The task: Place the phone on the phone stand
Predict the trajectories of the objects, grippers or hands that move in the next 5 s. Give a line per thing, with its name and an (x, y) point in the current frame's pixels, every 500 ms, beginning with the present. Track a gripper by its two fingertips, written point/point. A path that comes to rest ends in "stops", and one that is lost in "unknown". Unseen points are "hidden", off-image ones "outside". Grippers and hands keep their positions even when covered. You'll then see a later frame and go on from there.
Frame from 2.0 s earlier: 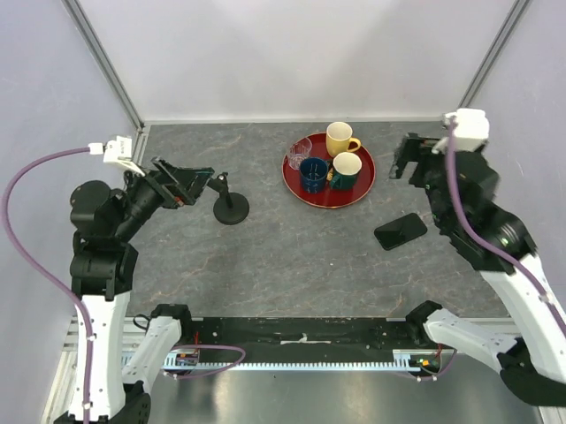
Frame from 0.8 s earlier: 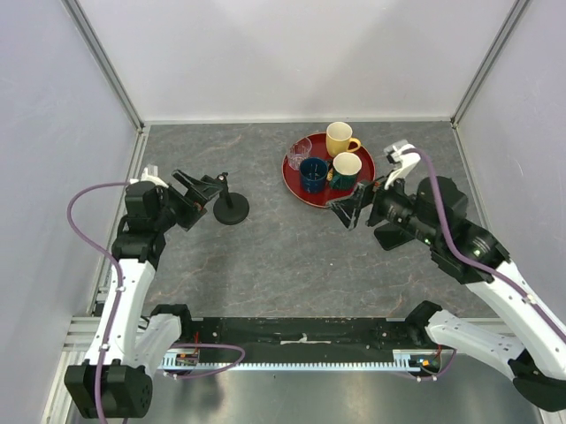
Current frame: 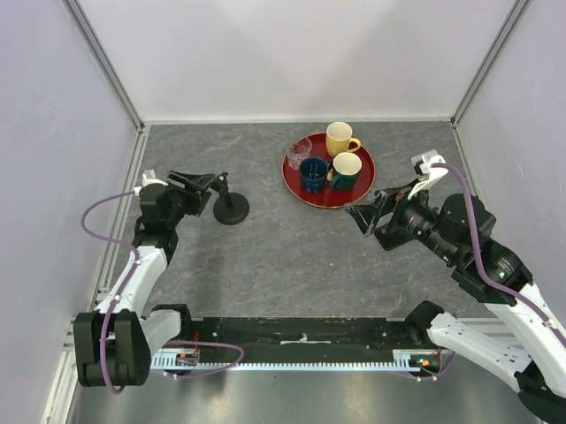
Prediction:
black phone stand with round base: (228, 201) (228, 201) (228, 201) (239, 211) stops
robot's left gripper: (209, 192)/(213, 176) (212, 192)/(215, 177) (214, 188)/(215, 179) (232, 202)/(231, 192) (227, 226)/(232, 203) (204, 227)/(227, 222) (205, 227)/(229, 226) stops
robot's right gripper: (346, 203)/(374, 191) (346, 203)/(374, 192) (340, 206)/(367, 195) (319, 219)/(346, 212) (296, 228)/(322, 218) (253, 228)/(272, 215) (238, 205)/(248, 199) (239, 209)/(259, 196) (306, 177)/(338, 174) (394, 196)/(417, 214) (393, 217)/(412, 237)

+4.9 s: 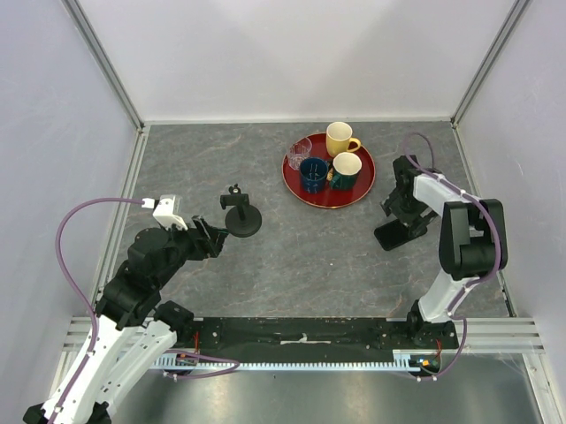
black smartphone: (401, 231) (409, 239) (402, 232) (400, 230) (400, 230) (399, 226) (399, 225) (400, 229) (401, 225) stops
robot's right gripper: (390, 216)/(411, 235) (400, 220)/(414, 244) (397, 220)/(415, 242) (398, 209)/(416, 232) (397, 218)/(412, 241) (397, 210)/(413, 233) (399, 213)/(413, 233) (399, 213)/(413, 232) (408, 209)/(424, 225) (399, 200)/(421, 219) (395, 217)/(417, 234)

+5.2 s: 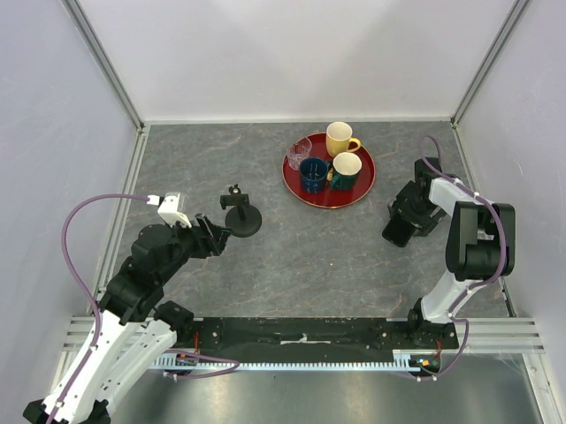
black smartphone: (402, 223) (402, 223) (400, 220) (400, 220) (400, 220) (400, 220) (400, 220) (400, 220) (398, 221) (394, 219) (391, 208)
robot's left gripper: (211, 228)/(231, 228) (212, 228)/(231, 229) (212, 228)/(231, 229) (212, 228)/(231, 229) (212, 229)/(231, 229) (212, 229)/(232, 229) (213, 229)/(232, 229) (213, 229)/(232, 229) (213, 229)/(232, 230) (213, 229)/(232, 230) (225, 230)/(244, 234)
robot's right gripper: (394, 217)/(416, 234) (396, 215)/(416, 233) (409, 223)/(409, 223) (403, 206)/(425, 225) (392, 209)/(414, 227) (391, 215)/(411, 233) (391, 215)/(410, 234) (392, 216)/(409, 233) (391, 215)/(408, 233) (387, 212)/(404, 229) (383, 201)/(398, 218)

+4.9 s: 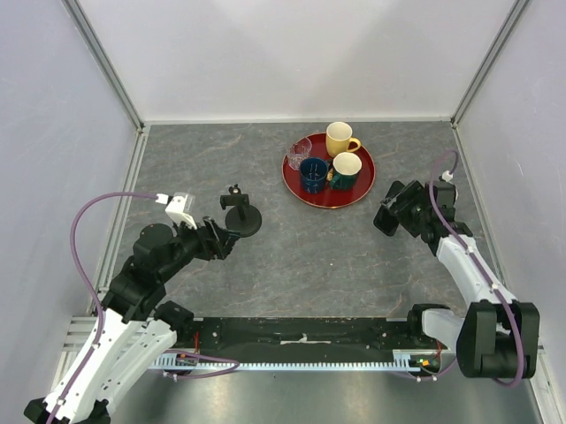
black smartphone: (392, 208) (385, 208) (385, 209) (384, 210) (381, 213) (316, 224) (280, 235) (276, 253) (283, 257) (294, 245) (318, 242)
robot's left gripper: (220, 230)/(240, 232) (278, 233)/(293, 246) (341, 227)/(366, 244) (365, 220)/(383, 231) (371, 224)/(371, 224) (303, 231)/(304, 231) (258, 252)/(258, 252) (259, 268)/(259, 268) (264, 271)/(265, 272) (232, 227)/(252, 227) (217, 212)/(232, 211)
robot's right gripper: (384, 203)/(399, 219) (377, 203)/(391, 219) (376, 206)/(389, 222) (378, 205)/(390, 221) (377, 205)/(388, 219) (359, 212)/(379, 216) (308, 243)/(314, 230) (289, 245)/(289, 237) (292, 251)/(291, 249) (305, 228)/(307, 227) (322, 235)/(324, 233)

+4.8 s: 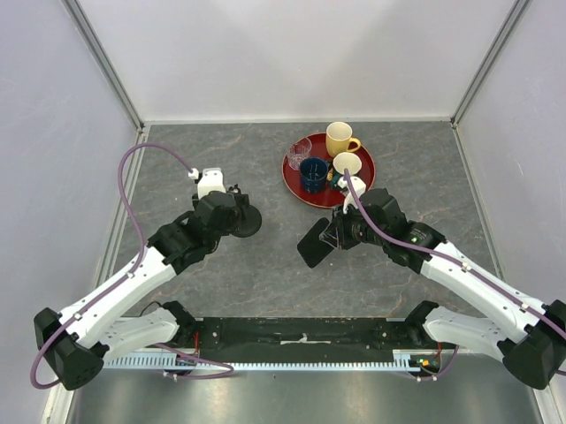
black smartphone: (318, 243) (317, 239) (313, 240) (312, 243) (311, 244) (308, 246) (308, 246) (307, 242) (297, 237) (288, 245) (288, 244)
black phone stand with round base: (241, 213) (241, 213) (241, 213) (241, 213) (241, 213) (243, 211) (255, 222) (273, 241) stops
robot's left gripper: (217, 215)/(233, 214) (223, 204)/(230, 204) (223, 206)/(233, 206) (213, 206)/(229, 209) (218, 204)/(229, 207) (225, 199)/(226, 199) (238, 210)/(238, 210) (256, 226)/(256, 226) (256, 226)/(256, 226) (251, 222)/(258, 229) (251, 221)/(256, 226)
robot's right gripper: (321, 236)/(324, 235) (322, 233)/(324, 232) (318, 234)/(320, 232) (318, 237)/(320, 235) (318, 238)/(320, 236) (313, 240)/(315, 238) (313, 240)/(315, 238) (311, 233)/(313, 231) (295, 235)/(296, 231) (288, 240)/(290, 236) (291, 239)/(292, 235)

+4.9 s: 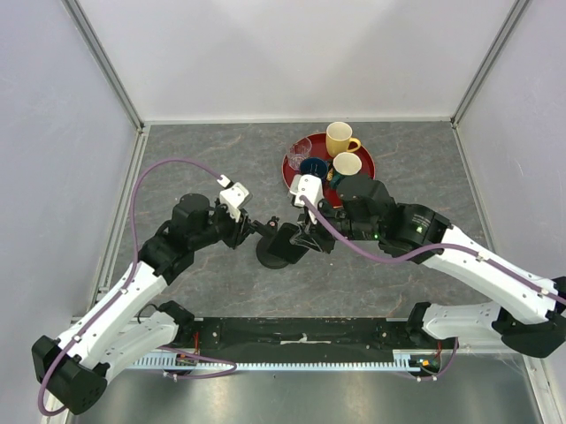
black smartphone: (289, 244) (279, 245) (258, 245) (255, 241) (255, 238) (256, 233) (257, 223) (256, 218) (256, 217) (256, 216) (275, 204)
black phone stand with round base: (272, 243) (272, 243) (273, 243) (274, 243) (275, 243) (272, 239) (268, 235) (266, 234) (266, 234) (265, 232) (282, 221)
robot's left gripper: (251, 221)/(256, 226) (253, 224)/(255, 226) (255, 225)/(256, 226) (255, 226)/(256, 226) (256, 226)/(257, 227) (250, 221)/(251, 222) (245, 215)/(245, 216) (242, 213)/(243, 213) (242, 212)/(243, 213) (230, 211)/(236, 214) (198, 198)/(210, 200)
robot's right gripper: (291, 238)/(292, 235) (280, 238)/(281, 235) (257, 242)/(256, 238) (252, 243)/(251, 240) (254, 237)/(253, 234) (259, 233)/(258, 229) (264, 221)/(266, 218) (263, 217)/(266, 215) (263, 215)/(266, 213) (258, 215)/(261, 213) (281, 196)/(284, 194)

